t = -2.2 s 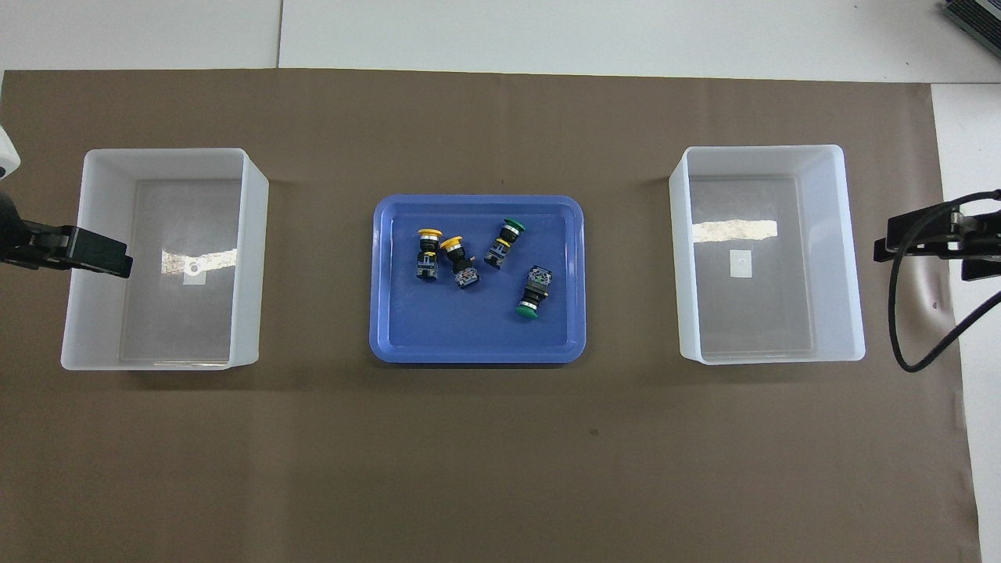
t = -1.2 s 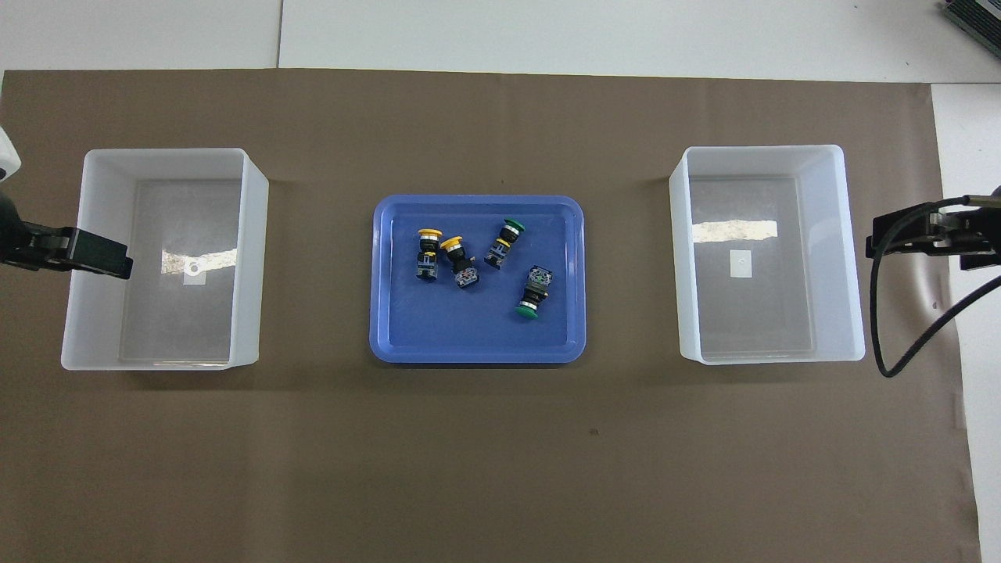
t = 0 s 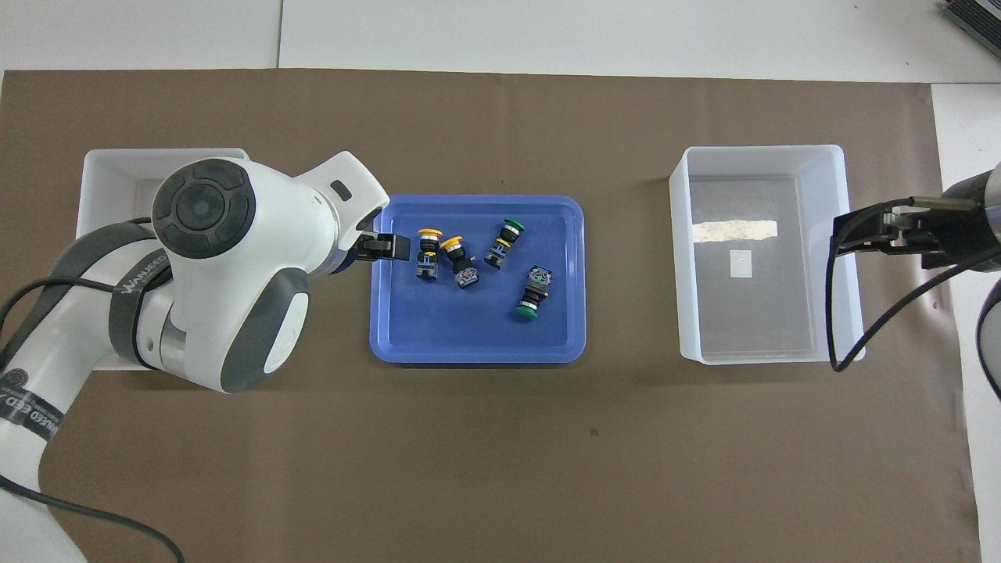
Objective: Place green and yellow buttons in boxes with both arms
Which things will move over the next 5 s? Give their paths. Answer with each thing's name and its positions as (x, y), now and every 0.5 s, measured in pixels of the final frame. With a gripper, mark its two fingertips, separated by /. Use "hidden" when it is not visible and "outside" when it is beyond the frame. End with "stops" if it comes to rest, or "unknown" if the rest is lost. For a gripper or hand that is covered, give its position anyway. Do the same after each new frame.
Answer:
yellow push button: (429, 253) (429, 253) (429, 253) (429, 253) (429, 253) hidden (308, 222) (182, 204) (158, 219) (164, 216) (175, 220)
robot's left gripper: (388, 248)/(323, 244) (419, 253)/(360, 251) (443, 252)/(388, 254) (449, 257)/(397, 260) (444, 265)/(405, 268) (433, 272)/(414, 273) (339, 244)/(318, 248) (202, 219)/(180, 222) (172, 238)/(151, 239) (176, 234)/(156, 235) (192, 240)/(173, 241)
robot's right gripper: (928, 256)/(841, 245) (912, 257)/(826, 247) (910, 260)/(825, 250) (910, 261)/(825, 250) (910, 261)/(825, 250) (899, 262)/(813, 250) (768, 258)/(693, 242) (608, 263)/(550, 243) (565, 284)/(511, 267) (562, 298)/(515, 284) (552, 298)/(521, 288)

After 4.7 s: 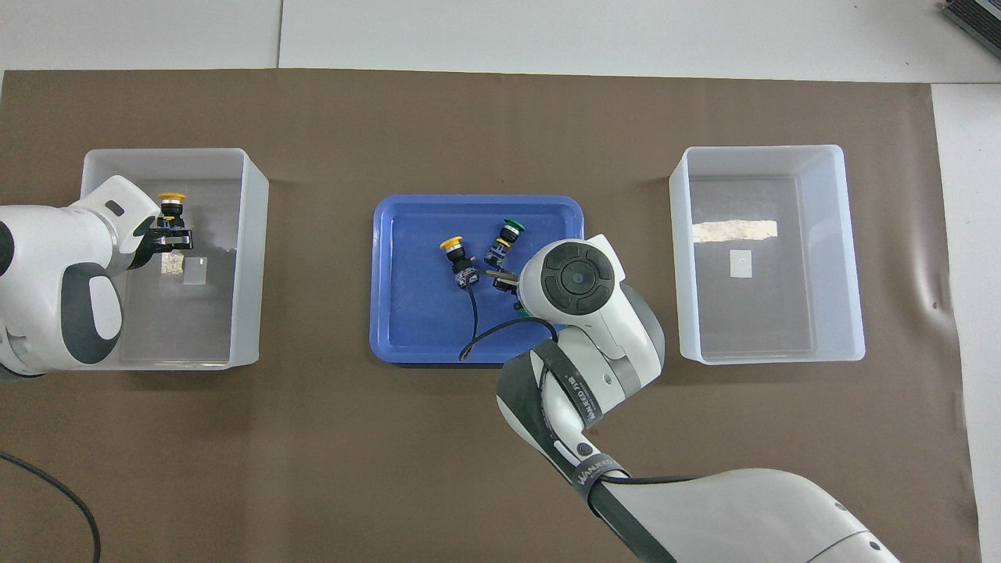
yellow push button: (460, 261) (460, 261) (460, 261) (460, 261) (460, 261) (460, 261) (460, 261) (460, 261) hidden (427, 229) (271, 189)
green push button: (535, 292) (534, 291) (530, 288) (603, 261) (754, 226) (769, 228) (761, 250) (759, 254) (759, 255) hidden hidden
robot's left gripper: (184, 236)/(165, 237) (191, 237)/(171, 238) (181, 223)/(134, 224) (183, 236)/(121, 236) (289, 234)/(227, 242) (425, 251)/(367, 266) (480, 234)/(428, 254) (477, 248)/(435, 267) (476, 268)/(453, 278) (448, 250)/(425, 260) (266, 194)/(239, 202)
robot's right gripper: (556, 298)/(519, 286) (551, 295)/(519, 285) (543, 294)/(521, 287) (608, 271)/(582, 263) (763, 227)/(736, 226) (772, 238)/(748, 239) (769, 251)/(746, 251) (791, 249)/(741, 250) (779, 231)/(720, 232) (713, 232)/(653, 219) (608, 238)/(554, 214)

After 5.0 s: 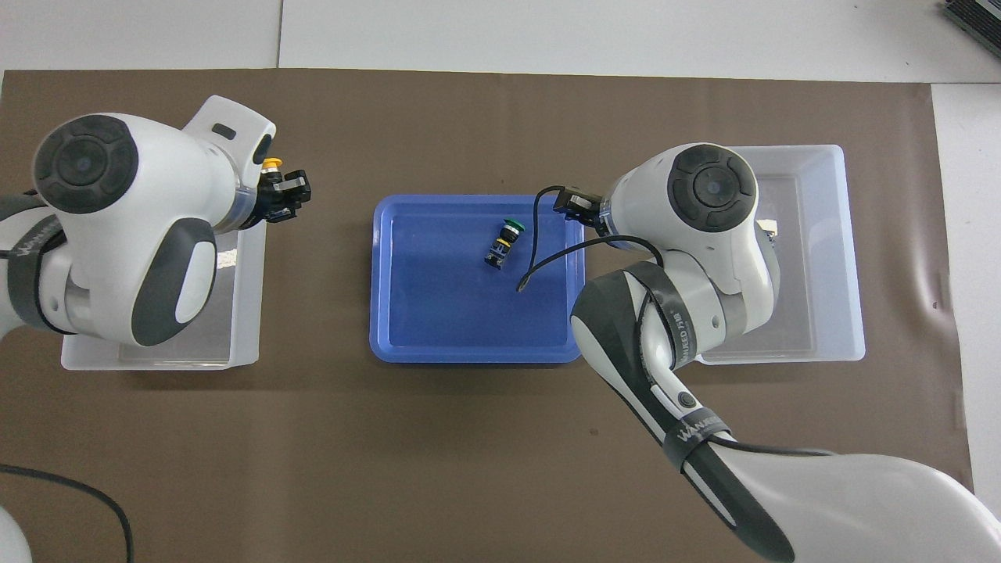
yellow push button: (272, 189) (179, 181) (164, 192) (187, 202) (203, 207) stops
green push button: (504, 242) hidden hidden hidden (602, 213) (653, 203) (719, 224) (729, 254) (726, 272) stops
robot's left gripper: (268, 194)/(241, 203) (187, 195)/(159, 199) (192, 219)/(167, 222) (211, 217)/(187, 220) (219, 214)/(184, 218) (221, 208)/(165, 213) (188, 216)/(123, 217) (147, 232)/(68, 227) (128, 232)/(41, 222) (124, 249)/(38, 241) (122, 253)/(36, 245)
robot's right gripper: (609, 238)/(556, 214) (533, 252)/(486, 224) (531, 262)/(484, 236) (522, 263)/(493, 247) (554, 238)/(536, 230) (707, 212)/(684, 210) (743, 248)/(723, 250) (744, 275)/(725, 277) (767, 260)/(711, 263) (804, 228)/(737, 224) (935, 234)/(850, 222)

